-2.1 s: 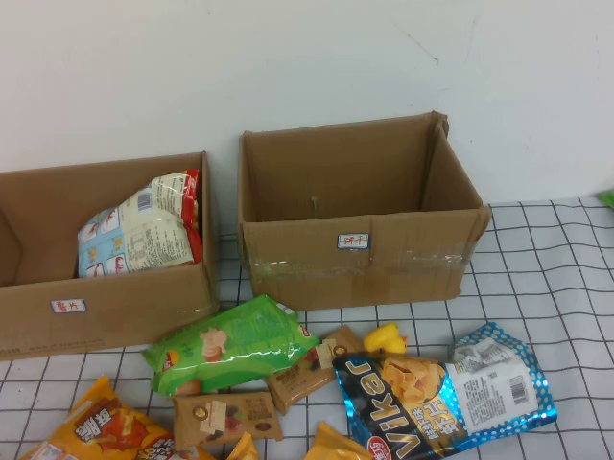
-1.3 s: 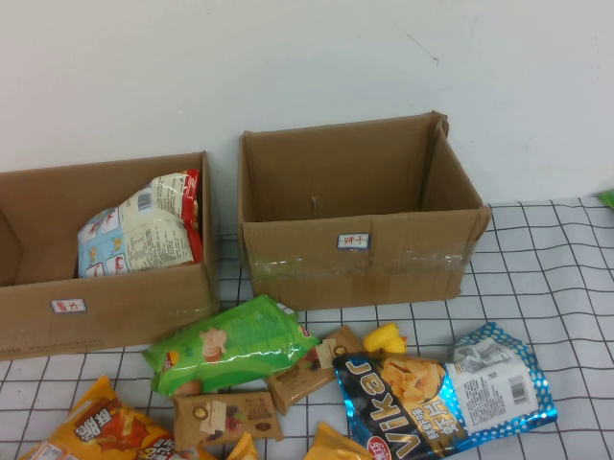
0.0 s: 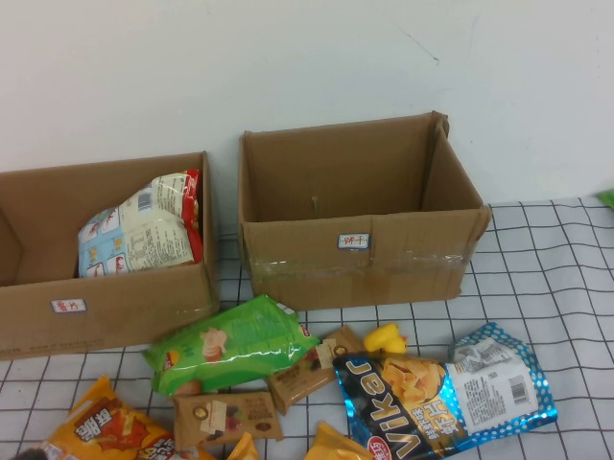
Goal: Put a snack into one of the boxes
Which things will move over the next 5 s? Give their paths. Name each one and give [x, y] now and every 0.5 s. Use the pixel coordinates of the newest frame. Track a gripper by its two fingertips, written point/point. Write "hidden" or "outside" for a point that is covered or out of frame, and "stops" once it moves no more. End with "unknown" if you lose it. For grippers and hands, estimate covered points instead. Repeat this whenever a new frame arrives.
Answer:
large orange chip bag: [110, 443] [110, 443] [110, 443] [110, 443] [110, 443] [112, 443] [127, 437] [161, 436] [161, 436] [167, 438] [153, 439]
brown wafer packet: [226, 419] [226, 419] [226, 419] hidden [226, 419] [228, 416] [237, 401] [244, 391] hidden hidden hidden
robot's left gripper: outside outside outside outside outside outside [193, 421]/[193, 421] [191, 395]/[223, 422] [218, 402]/[272, 440] [207, 425]/outside [175, 407]/outside

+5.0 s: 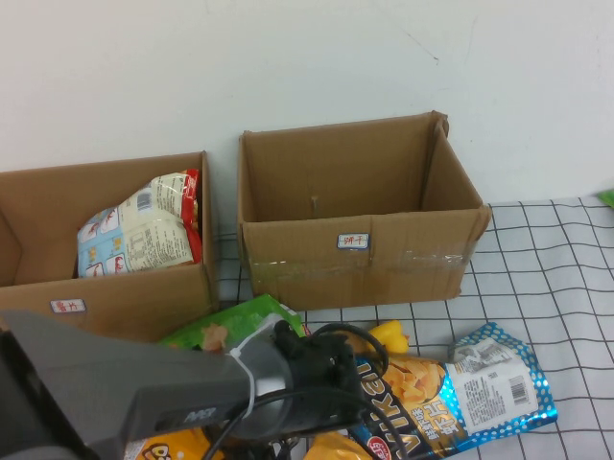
large orange chip bag: [153, 439] [116, 434] [110, 430] [104, 352] [58, 228] [47, 212] [59, 236] stops
brown wafer packet: hidden hidden [235, 392] [234, 413] stops
robot's left gripper: [175, 407]/outside [145, 419]/[176, 448] [149, 416]/[158, 425] [155, 324]/[169, 332] [19, 161]/[37, 166] [22, 160]/[36, 163] [31, 191]/[74, 201] [131, 327]/[160, 334] [190, 434]/[240, 436] outside outside

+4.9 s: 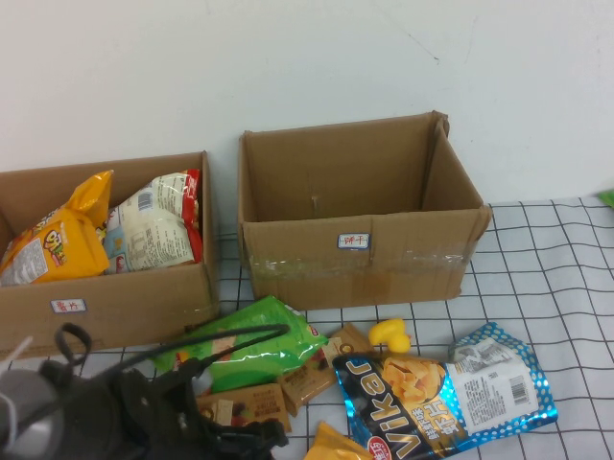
small orange snack packet: hidden hidden hidden hidden hidden [284, 278] [281, 154] [280, 195] hidden hidden hidden
robot's left gripper: outside outside outside outside outside [273, 266]/[291, 263] [292, 128]/[309, 127] [276, 144]/[304, 142] [258, 107]/[258, 107] [84, 230]/[84, 230] outside

